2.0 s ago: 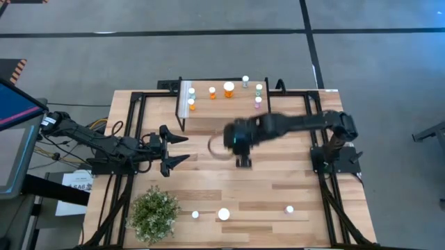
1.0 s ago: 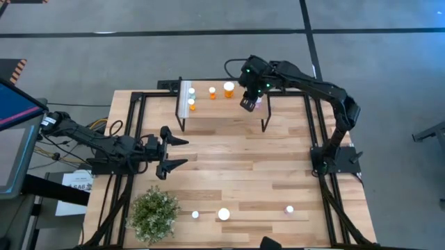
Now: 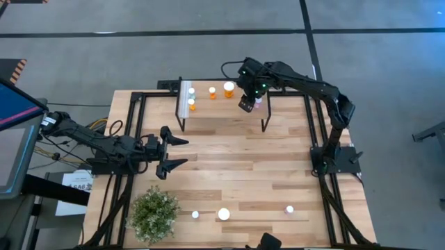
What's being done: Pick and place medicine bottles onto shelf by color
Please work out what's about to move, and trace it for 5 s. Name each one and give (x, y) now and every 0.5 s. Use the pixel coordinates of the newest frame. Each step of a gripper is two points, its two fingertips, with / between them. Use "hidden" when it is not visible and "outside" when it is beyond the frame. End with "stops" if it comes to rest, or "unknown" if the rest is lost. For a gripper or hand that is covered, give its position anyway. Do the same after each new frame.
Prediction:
robot's right gripper: (243, 103)/(248, 96) (243, 100)/(249, 92) (248, 127)/(252, 115) (269, 180)/(269, 167) (286, 207)/(289, 194) (289, 212)/(294, 200) (290, 211)/(294, 199) (288, 207)/(292, 196) (288, 213)/(292, 202) stops

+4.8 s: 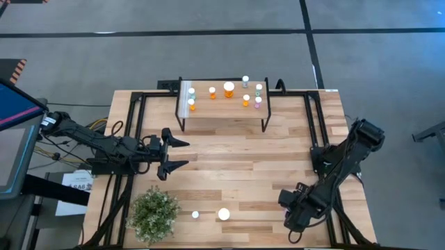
small pink bottle: (289, 210) hidden hidden hidden hidden (240, 133) (234, 108) hidden hidden (237, 104) (237, 104)
robot's left gripper: (190, 145)/(189, 161) (190, 145)/(189, 161) (190, 145)/(189, 161) (190, 149)/(187, 166) (189, 142)/(191, 157) (189, 142)/(191, 157) (189, 142)/(191, 157) (189, 142)/(191, 157) (189, 142)/(191, 157) (190, 145)/(191, 160) (193, 154)/(192, 170)
robot's right gripper: (288, 215)/(292, 204) (288, 213)/(291, 205) (286, 210)/(288, 204) (278, 208)/(279, 203) (255, 184)/(255, 178) (236, 135)/(237, 129) (230, 111)/(233, 106) (234, 108)/(237, 103) (235, 105)/(238, 99) (237, 102)/(241, 95) (244, 122)/(246, 113)

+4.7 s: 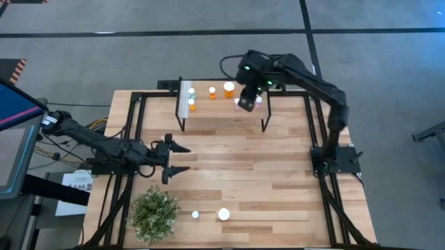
large orange bottle: (224, 214) (224, 214) (224, 214) hidden hidden hidden hidden hidden hidden hidden (222, 105)
robot's right gripper: (241, 99)/(244, 92) (243, 146)/(244, 136) (234, 196)/(232, 182) (227, 218)/(224, 201) (224, 227)/(220, 209) (223, 224)/(220, 206) (225, 220)/(223, 205) (224, 218)/(222, 207) (222, 194)/(220, 182) (216, 127)/(219, 117) (222, 108)/(226, 99)

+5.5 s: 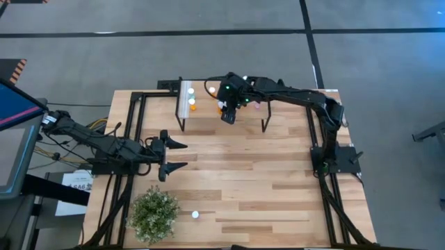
robot's left gripper: (188, 147)/(188, 163) (188, 147)/(188, 163) (188, 147)/(188, 163) (189, 154)/(187, 170) (197, 175)/(191, 192) (200, 200)/(192, 217) (199, 203)/(195, 220) (198, 205)/(195, 221) (198, 207)/(196, 218) (197, 209)/(196, 216) (201, 211)/(199, 216)
robot's right gripper: (222, 111)/(225, 103) (222, 108)/(226, 99) (222, 106)/(227, 95) (226, 106)/(230, 95) (230, 115)/(234, 101) (233, 127)/(237, 112) (234, 130)/(238, 115) stops

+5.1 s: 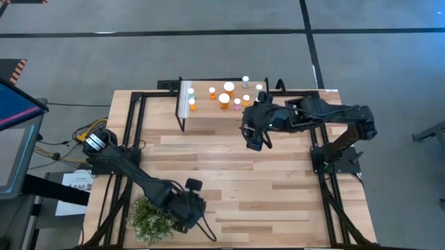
small pink bottle: hidden (202, 158) (203, 117) (208, 104) (208, 101) (206, 99) (205, 100) (204, 100) (206, 97) stops
robot's left gripper: (200, 206)/(198, 211) (202, 156)/(201, 162) (201, 111)/(202, 117) (206, 100)/(207, 106) (207, 100)/(208, 105) (205, 99)/(206, 104) (204, 100)/(205, 104) (204, 97)/(206, 105) (203, 94)/(206, 103) (202, 93)/(205, 102) (200, 89)/(209, 99)
robot's right gripper: (239, 128)/(243, 113) (252, 132)/(256, 117) (255, 136)/(260, 122) (256, 143)/(261, 129) (258, 148)/(263, 134) stops

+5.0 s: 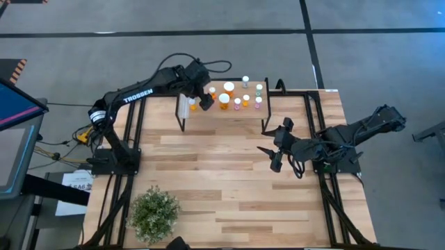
small pink bottle: (208, 96) (210, 95) (211, 95) (211, 95) (211, 94) (209, 88) (207, 82) (207, 99) (207, 112) (210, 116) (212, 118)
robot's left gripper: (200, 89)/(209, 99) (203, 95)/(211, 104) (202, 97)/(209, 106) (201, 98)/(207, 105) (203, 100)/(205, 103) (202, 93)/(204, 96) (202, 85)/(204, 88) (202, 100)/(203, 105) (205, 112)/(205, 117) (206, 118)/(206, 123) (211, 119)/(211, 124)
robot's right gripper: (257, 147)/(262, 133) (257, 147)/(262, 133) (257, 147)/(262, 133) (257, 147)/(261, 133) (257, 147)/(261, 133) (256, 147)/(261, 133) (256, 147)/(260, 133) (244, 144)/(246, 128) (224, 126)/(226, 111) (219, 122)/(219, 107) (216, 124)/(216, 108)

